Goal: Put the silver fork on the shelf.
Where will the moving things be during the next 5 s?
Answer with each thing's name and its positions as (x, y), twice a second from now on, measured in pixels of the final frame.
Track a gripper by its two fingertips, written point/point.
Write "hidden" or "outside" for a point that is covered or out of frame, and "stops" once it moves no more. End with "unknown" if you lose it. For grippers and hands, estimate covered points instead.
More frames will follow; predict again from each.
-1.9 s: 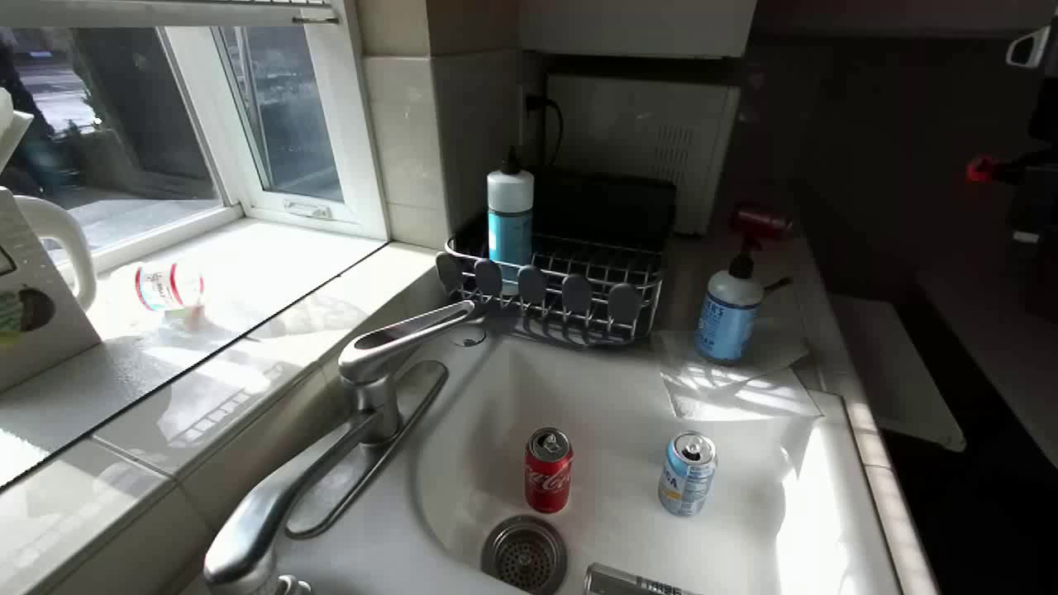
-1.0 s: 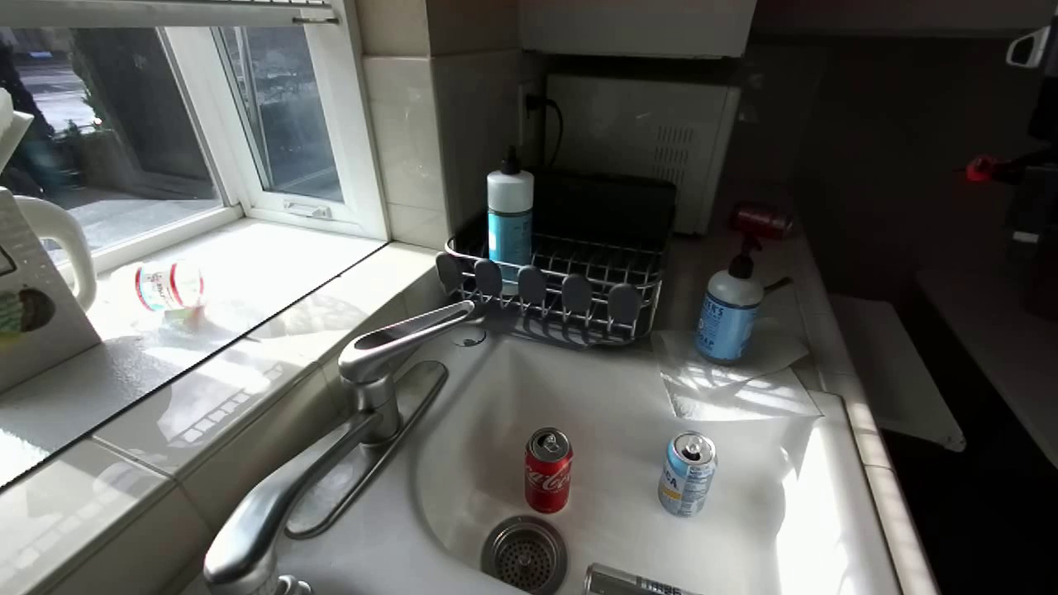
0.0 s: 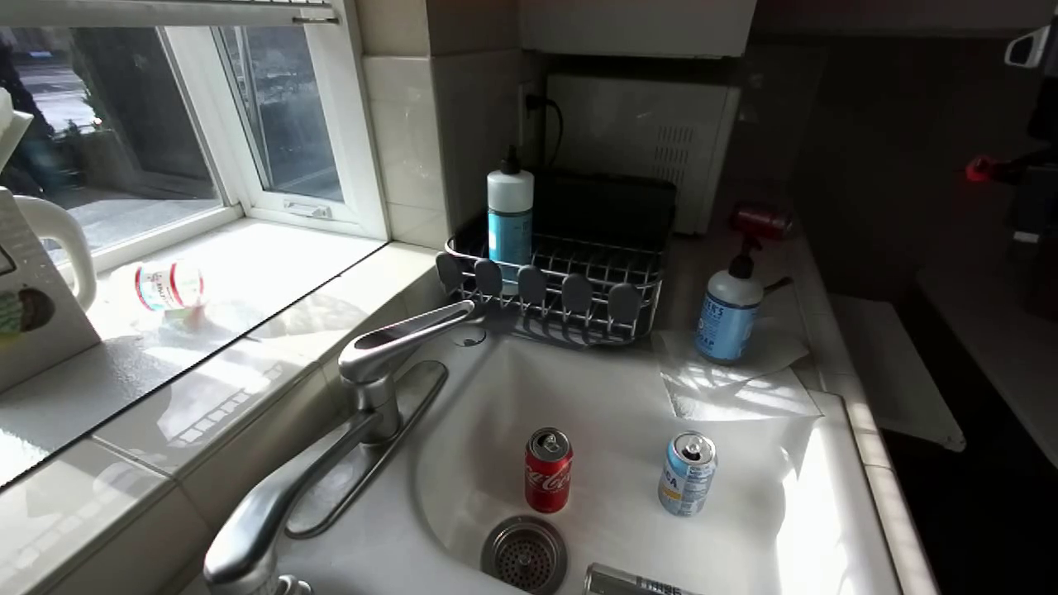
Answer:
black robot gripper: outside (913, 228)/(926, 253) (856, 221)/(881, 247) (802, 234)/(844, 255) (782, 239)/(830, 260) (782, 240)/(830, 261) (772, 245)/(823, 265) (761, 255)/(813, 275) (760, 272)/(802, 291) (755, 282)/(790, 300) (750, 284)/(780, 301)

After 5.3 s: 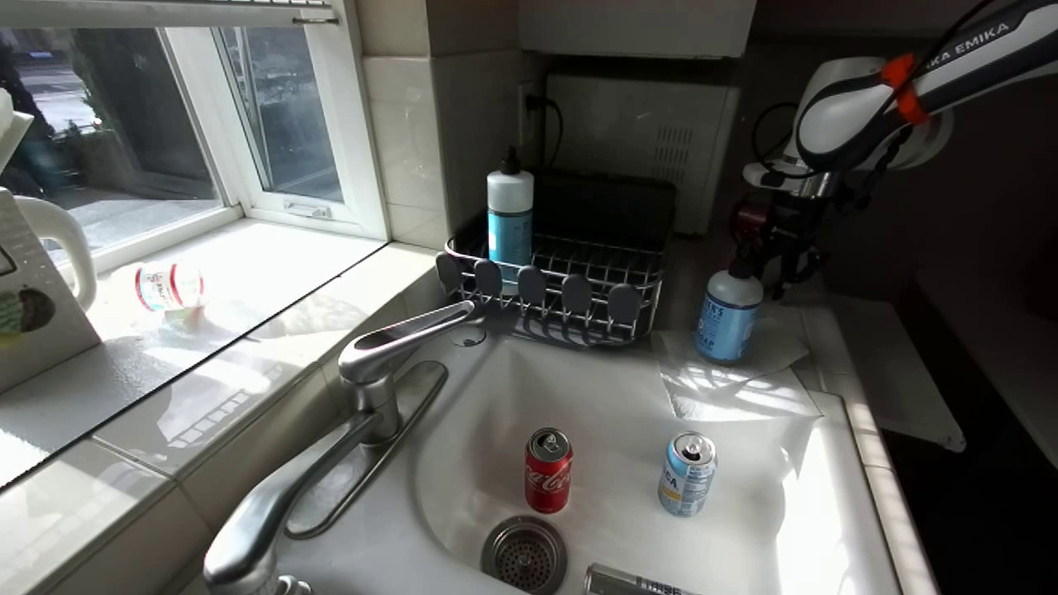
silver fork: (770, 288) (770, 288) (770, 287) (790, 276) (863, 262) (909, 280) (906, 303) (885, 320) (865, 337) (860, 337) (871, 337)
black robot gripper: (749, 284)/(777, 301) (752, 286)/(774, 301) (760, 284)/(772, 295) (786, 273)/(791, 281) (861, 258)/(866, 264) (906, 275)/(911, 281) (904, 298)/(909, 305) (884, 315)/(889, 322) (865, 332)/(870, 339) (857, 333)/(863, 341) (845, 326)/(866, 344)

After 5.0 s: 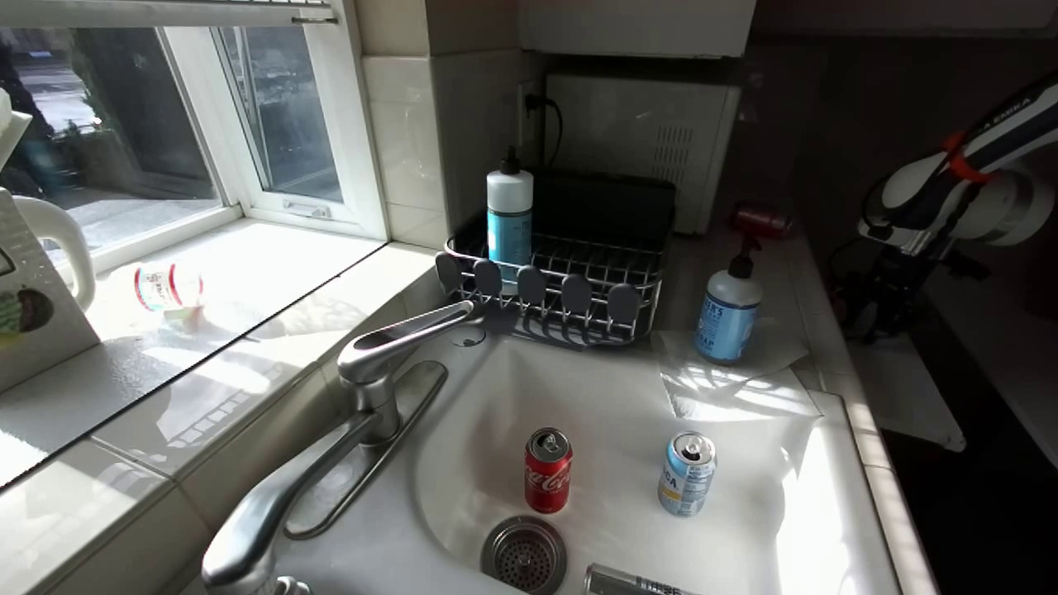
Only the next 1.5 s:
black robot gripper: (845, 326)/(866, 344) (886, 287)/(910, 300) (927, 248)/(955, 256) (960, 217)/(990, 221)

